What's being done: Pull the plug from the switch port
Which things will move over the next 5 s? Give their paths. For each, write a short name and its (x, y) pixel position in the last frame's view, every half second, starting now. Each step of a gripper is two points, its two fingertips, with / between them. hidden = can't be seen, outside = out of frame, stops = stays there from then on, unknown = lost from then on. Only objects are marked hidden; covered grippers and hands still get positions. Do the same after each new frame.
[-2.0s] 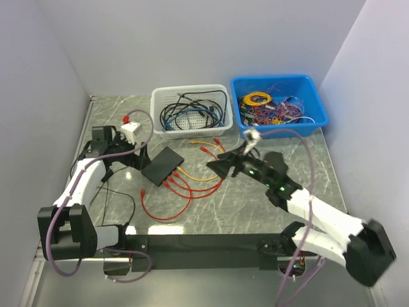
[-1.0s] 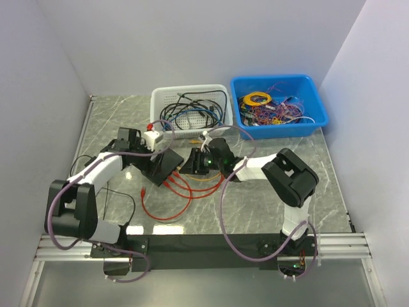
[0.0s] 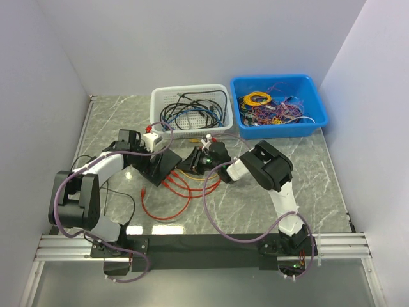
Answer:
robot's left gripper: (145, 163)/(160, 172) (146, 164)/(160, 172) (148, 164)/(162, 174) (151, 162)/(165, 172) (151, 161)/(165, 171) (150, 162)/(164, 172) (151, 162)/(164, 171) (151, 162)/(164, 171) (152, 162)/(165, 172) stops

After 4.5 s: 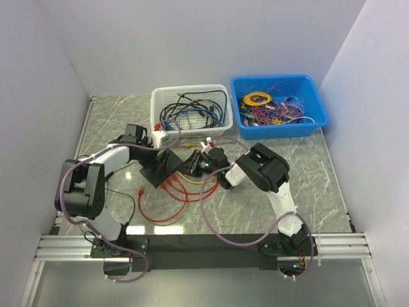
yellow network cable: (202, 164) (202, 166) (203, 168) (204, 170) (203, 170) (203, 169) (204, 169) (206, 167) (212, 149) (218, 130) (213, 97)
robot's left gripper: (153, 162)/(166, 172) (154, 164)/(166, 175) (154, 166)/(167, 179) (155, 168)/(167, 181) (159, 159)/(172, 172) (160, 171)/(172, 186) (159, 161)/(170, 173) (159, 163)/(171, 177) (160, 170)/(171, 184) (152, 168)/(165, 182) (142, 161)/(156, 172)
robot's right gripper: (176, 170)/(178, 171) (177, 172)/(178, 173) (177, 174)/(178, 175) (178, 176)/(179, 177) (177, 175)/(178, 176) (177, 175)/(178, 176) (180, 177)/(181, 177) (187, 173)/(188, 173) (192, 132)/(193, 132) (202, 104)/(203, 104) (186, 35)/(187, 34)

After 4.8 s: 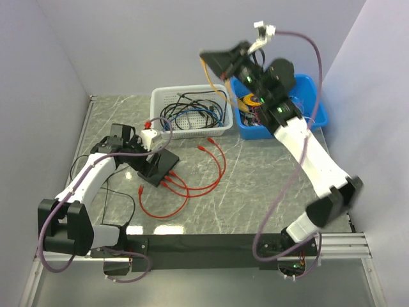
yellow network cable: (223, 91) (194, 108) (197, 114) stops
robot's left gripper: (144, 160)/(159, 172) (139, 161)/(154, 171) (140, 162)/(155, 172) (138, 170)/(153, 180) (139, 173)/(154, 183) (140, 173)/(155, 182) (140, 173)/(155, 182) (140, 173)/(155, 182) (142, 173)/(157, 183) (155, 164)/(168, 176) (155, 168)/(168, 182)
robot's right gripper: (202, 54)/(203, 53) (174, 80)/(175, 80) (165, 109)/(175, 108) (178, 126)/(190, 125) (167, 169)/(175, 170) (170, 170)/(176, 172) (169, 168)/(173, 172) (171, 169)/(171, 170) stops

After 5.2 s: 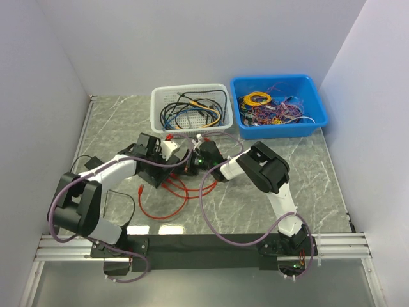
red network cable: (163, 197) (163, 197) (162, 198) (159, 197) (159, 195) (159, 200) (166, 198) (176, 192) (182, 179) (190, 113) (183, 117)
robot's left gripper: (153, 165)/(167, 179) (154, 161)/(167, 175) (150, 172)/(163, 185) (147, 164)/(161, 177) (147, 163)/(161, 176) (148, 160)/(162, 173) (148, 160)/(162, 173) (147, 171)/(160, 184) (138, 163)/(153, 174) (132, 161)/(148, 172) (131, 163)/(147, 173)
robot's right gripper: (172, 171)/(172, 171) (176, 175)/(177, 176) (168, 173)/(172, 174) (167, 172)/(169, 173) (168, 172)/(168, 172) (171, 177)/(171, 177) (175, 179)/(175, 179) (179, 161)/(179, 161) (186, 143)/(186, 143) (196, 49)/(196, 49) (196, 100)/(198, 100)

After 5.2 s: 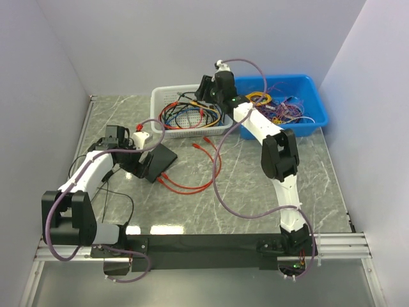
robot's left gripper: (132, 164)/(148, 174) (133, 167)/(149, 176) (134, 174)/(150, 182) (134, 173)/(150, 182) (136, 173)/(151, 181) (139, 171)/(154, 180) (139, 166)/(154, 173) (142, 166)/(156, 173) (142, 166)/(156, 173) (142, 166)/(156, 173) (147, 161)/(160, 173)
robot's right gripper: (195, 94)/(205, 96) (170, 126)/(181, 121) (166, 172)/(174, 173) (160, 173)/(166, 175) (160, 174)/(160, 174) (163, 174)/(163, 174) stops

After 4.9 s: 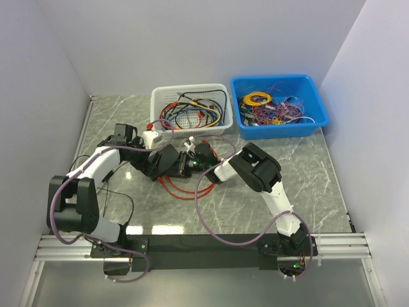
red network cable: (196, 171) (196, 171) (202, 175) (206, 159) (205, 127) (203, 97) (195, 113) (191, 113) stops
robot's left gripper: (145, 162)/(159, 173) (152, 159)/(164, 171) (153, 155)/(165, 168) (150, 161)/(163, 174) (149, 165)/(162, 177) (143, 161)/(158, 171) (139, 161)/(154, 171) (136, 161)/(151, 171) (131, 166)/(147, 174) (134, 168)/(149, 176) (135, 169)/(151, 176)
robot's right gripper: (165, 174)/(165, 175) (165, 175)/(166, 175) (174, 184)/(175, 184) (177, 154)/(177, 154) (179, 96)/(179, 95) (164, 64)/(165, 64) (166, 94)/(168, 94) (179, 108)/(190, 107) (165, 176)/(173, 175) (157, 177)/(163, 178) (157, 174)/(158, 174)

